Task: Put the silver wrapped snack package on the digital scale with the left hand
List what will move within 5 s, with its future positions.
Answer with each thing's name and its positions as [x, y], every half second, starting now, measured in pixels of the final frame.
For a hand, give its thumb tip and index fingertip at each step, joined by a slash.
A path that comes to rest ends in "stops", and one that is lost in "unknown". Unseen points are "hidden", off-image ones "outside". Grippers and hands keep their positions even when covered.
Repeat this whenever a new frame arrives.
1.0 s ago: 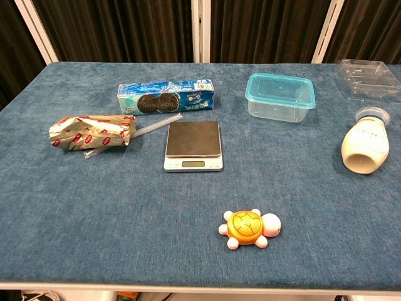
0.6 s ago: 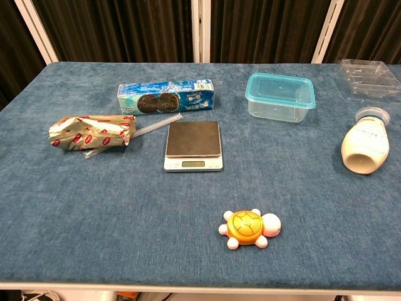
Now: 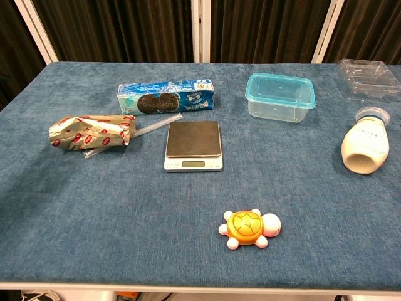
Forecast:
left robot hand: outside [108, 171]/[128, 109] [153, 198]/[172, 133] [159, 187]/[175, 155] [154, 179]/[169, 160] [153, 180]/[168, 162] [155, 181]/[170, 164] [157, 183]/[172, 166] [158, 186]/[175, 168] [155, 184]/[172, 168] [129, 153]/[144, 116]

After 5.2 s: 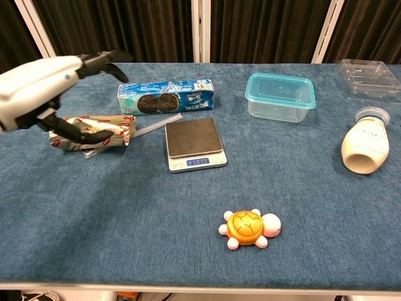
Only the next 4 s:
foil snack package with red logos: [92, 132] [92, 132] [90, 135] [87, 138] [128, 126] [170, 124] [174, 133] stops
clear wrapped straw: [133, 135] [133, 135] [133, 136] [134, 138] [138, 142] [138, 144] [135, 142] stops
left robot hand: [113, 133]/[127, 82] [90, 151]/[97, 97] [98, 146]/[101, 109] [104, 138]/[105, 119] [141, 116]/[140, 100] [183, 115]/[186, 97] [191, 129]/[202, 83] [122, 133]/[126, 49] [20, 144]/[7, 55]

